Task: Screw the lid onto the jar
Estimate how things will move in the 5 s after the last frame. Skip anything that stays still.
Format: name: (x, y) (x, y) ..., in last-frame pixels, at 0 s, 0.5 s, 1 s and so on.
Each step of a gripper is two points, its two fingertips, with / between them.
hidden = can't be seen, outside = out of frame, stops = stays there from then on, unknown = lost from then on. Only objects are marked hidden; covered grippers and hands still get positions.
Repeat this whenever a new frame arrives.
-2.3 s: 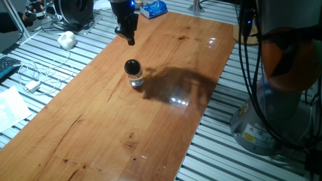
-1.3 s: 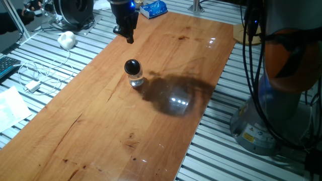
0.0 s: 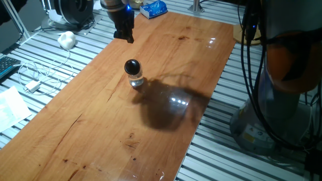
gripper: (131, 41)/(131, 41) (131, 41)/(131, 41) (128, 48)/(128, 46) (122, 59)/(125, 51) (120, 64)/(124, 53) (124, 69)/(127, 57) (125, 69)/(128, 58) (127, 67)/(129, 60) (127, 66)/(129, 60) (127, 64)/(128, 58) (127, 61)/(128, 55)

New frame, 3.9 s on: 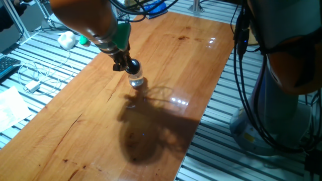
gripper: (127, 66)/(129, 60) (127, 64)/(128, 58) (127, 62)/(128, 56) (128, 60)/(129, 54) (130, 58)/(132, 53) stops

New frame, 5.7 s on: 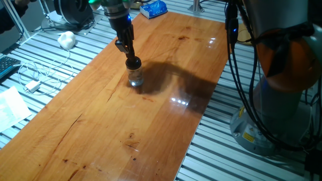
gripper: (129, 56)/(131, 52) (129, 56)/(131, 52) (129, 56)/(131, 52) (129, 56)/(131, 52) (129, 56)/(131, 52) (129, 56)/(131, 52) (128, 57)/(132, 50) (127, 57)/(131, 49) stops

